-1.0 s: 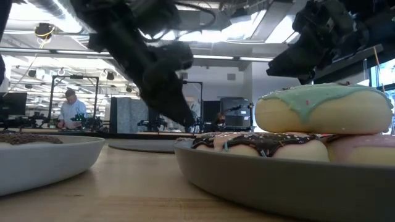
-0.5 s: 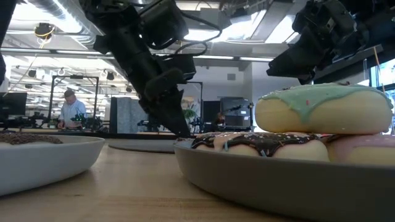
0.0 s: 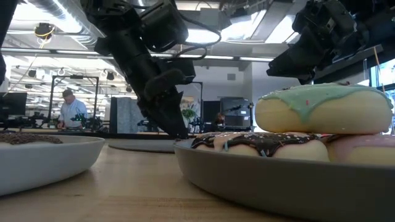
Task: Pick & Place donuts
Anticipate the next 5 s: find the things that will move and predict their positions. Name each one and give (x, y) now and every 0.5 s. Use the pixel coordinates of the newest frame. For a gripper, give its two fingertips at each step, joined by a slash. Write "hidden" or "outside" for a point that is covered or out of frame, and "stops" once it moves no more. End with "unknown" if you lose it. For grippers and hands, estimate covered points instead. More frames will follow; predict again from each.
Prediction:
white-iced donut: (191, 144) (190, 144) (133, 102) (57, 69) (0, 124) stops
robot's left gripper: (182, 141)/(185, 140) (183, 141)/(184, 140) (183, 100)/(184, 100) (54, 59)/(54, 59) outside outside (43, 56)/(38, 45) outside (140, 13)/(137, 5) (112, 30)/(107, 22) (112, 48)/(109, 42)
robot's right gripper: (269, 66)/(267, 73) (269, 66)/(267, 73) (269, 67)/(268, 74) (271, 66)/(268, 73) (269, 63)/(267, 70) (270, 63)/(268, 71) (270, 64)/(268, 71) (285, 34)/(279, 43) (306, 55)/(300, 62) (318, 54)/(312, 62) (321, 59)/(315, 66)

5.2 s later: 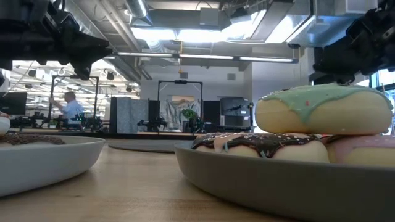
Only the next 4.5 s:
robot's left gripper: (112, 51)/(109, 45) (110, 67)/(108, 62) (111, 62)/(108, 56) stops
robot's right gripper: (318, 61)/(313, 67) (315, 64)/(311, 69) (321, 60)/(314, 64) (324, 46)/(316, 51) stops

